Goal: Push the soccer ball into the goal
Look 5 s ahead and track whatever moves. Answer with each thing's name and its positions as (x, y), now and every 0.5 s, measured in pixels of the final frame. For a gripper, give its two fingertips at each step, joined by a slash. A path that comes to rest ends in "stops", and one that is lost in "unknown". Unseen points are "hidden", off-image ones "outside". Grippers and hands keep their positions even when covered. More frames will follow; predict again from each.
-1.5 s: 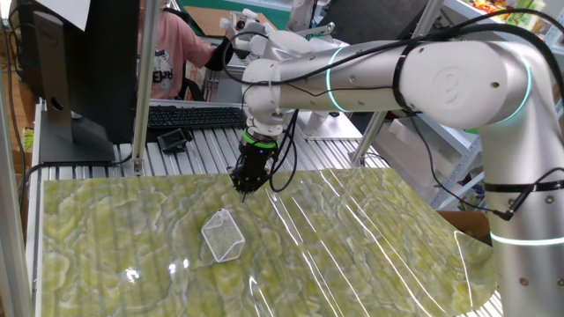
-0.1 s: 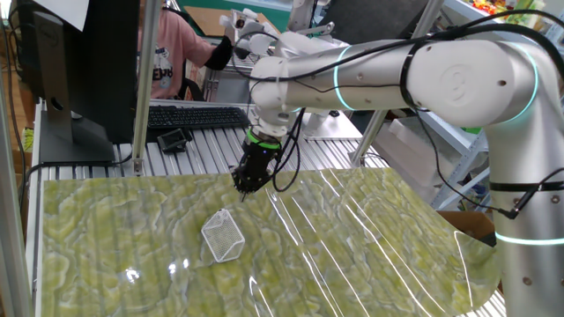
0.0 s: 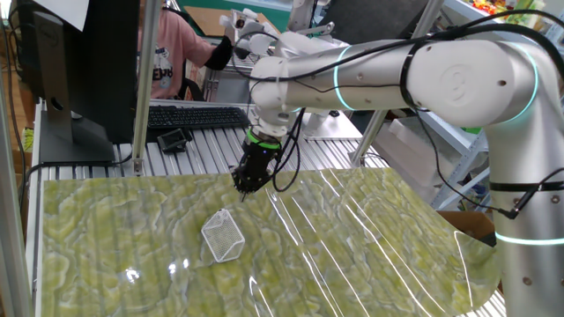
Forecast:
gripper: (240, 203)/(240, 203) (229, 202)/(229, 202) (222, 203)/(222, 203) (216, 199)/(216, 199) (213, 202)/(213, 202) (210, 207)/(210, 207) (211, 208)/(211, 208) (216, 211)/(216, 211) (217, 212)/(217, 212) (218, 213)/(218, 213) (221, 215)/(221, 215)

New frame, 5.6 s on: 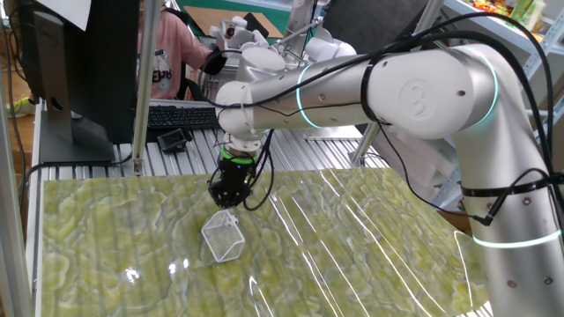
small black and white soccer ball: (232, 220) (233, 220) (235, 221) (243, 222) (253, 224) (261, 224) stops
gripper: (223, 217)/(223, 217) (224, 219)/(224, 219) (224, 221)/(224, 221) (224, 221)/(224, 221) (227, 209)/(227, 209) (233, 208)/(233, 208) (235, 207)/(235, 207) (241, 208)/(241, 208) stops

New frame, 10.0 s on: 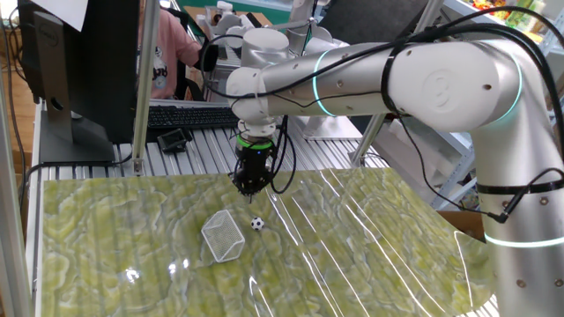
small black and white soccer ball: (257, 224) (257, 224) (256, 225) (258, 228) (255, 232) (250, 238) (247, 244) (247, 250) (251, 252) stops
gripper: (249, 205)/(249, 205) (262, 214)/(262, 214) (264, 223)/(264, 223) (265, 224)/(265, 224) (264, 227)/(264, 227) (266, 233)/(266, 233) (266, 235)/(266, 235) (270, 242)/(270, 242) stops

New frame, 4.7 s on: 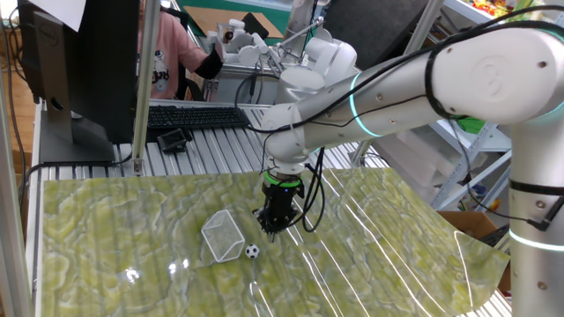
small black and white soccer ball: (252, 251) (252, 251) (252, 251) (252, 251) (252, 251) (252, 251) (252, 251) (252, 251) (249, 252) (245, 250) (240, 247)
gripper: (271, 243)/(271, 243) (271, 247)/(271, 247) (272, 249)/(272, 249) (271, 253)/(271, 253) (267, 258)/(267, 258) (266, 259)/(266, 259) (263, 258)/(263, 258) (263, 257)/(263, 257) (261, 258)/(261, 258) (256, 254)/(256, 254) (248, 257)/(248, 257)

